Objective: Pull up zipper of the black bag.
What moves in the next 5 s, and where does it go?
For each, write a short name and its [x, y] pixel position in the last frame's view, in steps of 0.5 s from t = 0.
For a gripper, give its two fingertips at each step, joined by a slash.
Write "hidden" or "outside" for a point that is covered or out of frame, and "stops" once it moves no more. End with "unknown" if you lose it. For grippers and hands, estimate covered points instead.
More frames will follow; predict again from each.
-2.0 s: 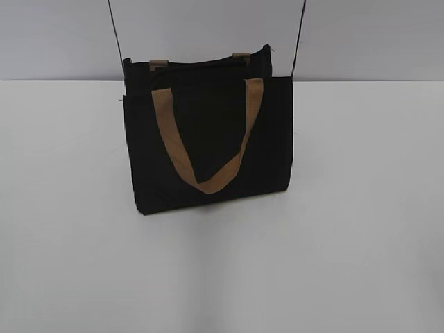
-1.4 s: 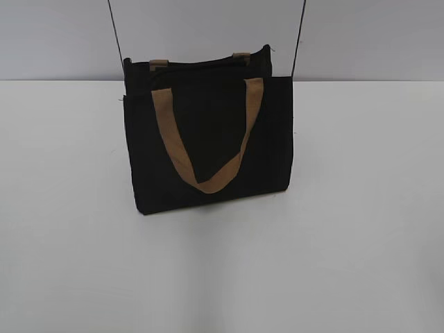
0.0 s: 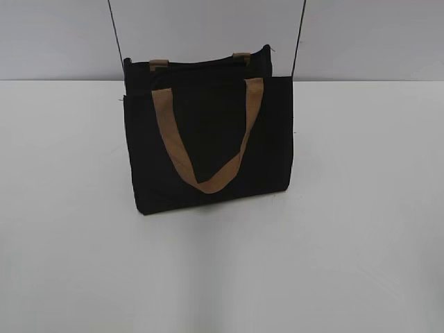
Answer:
robot's left gripper: outside outside outside outside/[14, 77] [52, 124]/[77, 132] [99, 142]/[110, 150] [128, 153]/[136, 162] [141, 149]/[149, 157] [146, 149]/[149, 152] [141, 143]/[141, 143] [113, 104]/[114, 104]

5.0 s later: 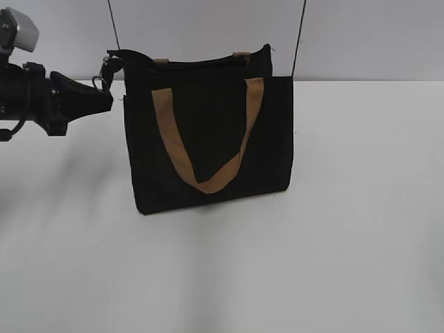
metal zipper pull with ring: [102, 75] [103, 80] [117, 83] [129, 86] [132, 81] [133, 74] [132, 73] [131, 72] stops
robot's left gripper: [111, 101]/[111, 102] [84, 82]/[85, 83] [76, 62]/[77, 63] [86, 66]/[87, 67] [91, 66]/[91, 67] [82, 46]/[82, 47] [81, 45]/[81, 46] [80, 44]/[80, 45] stops
robot's right gripper: outside outside outside outside outside outside outside [384, 98]/[414, 78] [263, 79]/[288, 57] [167, 91]/[191, 62] [125, 90]/[150, 65]

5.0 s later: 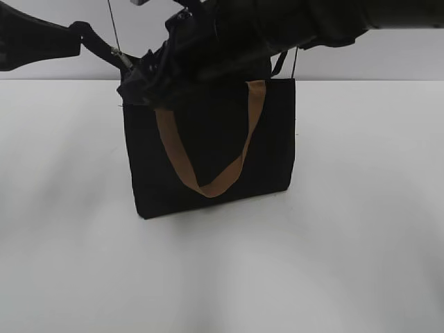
metal zipper pull with ring: [129, 69] [128, 69] [128, 68] [128, 66] [160, 67] [181, 67] [199, 66] [229, 64] [250, 63] [252, 64] [248, 69]
robot's left gripper: [77, 42]/[78, 42] [77, 42]/[78, 42] [77, 42]/[78, 42] [75, 41]/[75, 41] [73, 41]/[74, 42] [66, 39]/[67, 40] [57, 36]/[58, 37] stops
robot's right gripper: [125, 93]/[150, 68] [123, 96]/[148, 76] [132, 87]/[139, 83] [136, 78]/[136, 78] [179, 78]/[179, 78] [198, 64]/[198, 64] [216, 69]/[216, 69] [244, 68]/[244, 68] [268, 66]/[268, 66] [267, 65]/[269, 64] [257, 66]/[280, 57]

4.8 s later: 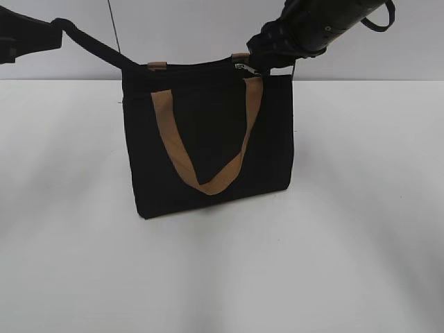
robot's left gripper: [58, 36]/[58, 37] [58, 37]/[58, 37] [52, 34]/[64, 41] [44, 30]/[61, 40] outside/[1, 21] outside outside outside/[0, 129] outside/[9, 133] outside outside
robot's right gripper: [259, 68]/[276, 61] [260, 58]/[285, 49] [262, 53]/[288, 43] [263, 53]/[288, 43] [263, 54]/[288, 43] [265, 61]/[290, 51] [268, 57]/[293, 45] [288, 75]/[314, 63] [391, 85]/[423, 80] outside outside

